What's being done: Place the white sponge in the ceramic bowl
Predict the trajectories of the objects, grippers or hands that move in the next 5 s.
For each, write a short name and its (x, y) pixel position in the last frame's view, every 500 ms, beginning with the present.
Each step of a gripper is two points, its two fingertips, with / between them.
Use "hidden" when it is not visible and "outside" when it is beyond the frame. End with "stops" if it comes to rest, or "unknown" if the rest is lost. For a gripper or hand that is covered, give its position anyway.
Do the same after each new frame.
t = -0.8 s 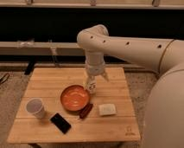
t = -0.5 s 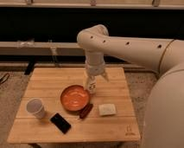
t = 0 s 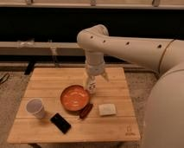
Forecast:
robot's right gripper: (86, 89)/(107, 81) (86, 88)/(107, 81) (86, 88)/(107, 81) (86, 88)/(107, 81) (88, 89)/(109, 81) (92, 100)/(110, 92) (93, 109)/(109, 101) (96, 112)/(113, 104) (98, 112)/(115, 105) (101, 111)/(112, 107) (105, 108)/(107, 107)

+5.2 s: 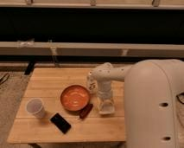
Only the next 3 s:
white sponge: (107, 108) (103, 103) (95, 97) (84, 94) (75, 93) (75, 93) (76, 92)
robot's right gripper: (106, 107)/(107, 106) (103, 102)/(105, 101) (93, 95)/(94, 95) (83, 92)/(84, 91) (70, 95)/(78, 89) (66, 97)/(80, 87) (68, 95)/(82, 85)

